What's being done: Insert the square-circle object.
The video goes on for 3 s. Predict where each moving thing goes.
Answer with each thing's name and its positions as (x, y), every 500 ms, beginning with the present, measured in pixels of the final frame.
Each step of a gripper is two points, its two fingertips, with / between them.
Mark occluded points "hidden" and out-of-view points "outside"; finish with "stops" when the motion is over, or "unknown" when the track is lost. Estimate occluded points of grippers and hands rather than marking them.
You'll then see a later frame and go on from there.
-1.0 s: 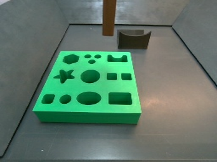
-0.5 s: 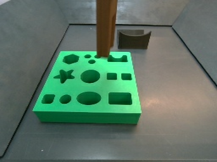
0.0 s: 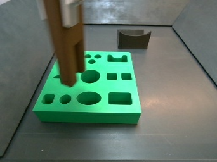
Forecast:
brown two-pronged peg: (66, 34) (50, 42) (47, 59) (45, 62) (39, 66) (38, 69) (47, 74)
robot gripper: (71, 26)/(45, 19) (48, 43)/(41, 33) (35, 61)/(38, 49) (29, 64)/(36, 51) (21, 68)/(31, 56) (19, 70)/(30, 58) (32, 74)/(41, 62)

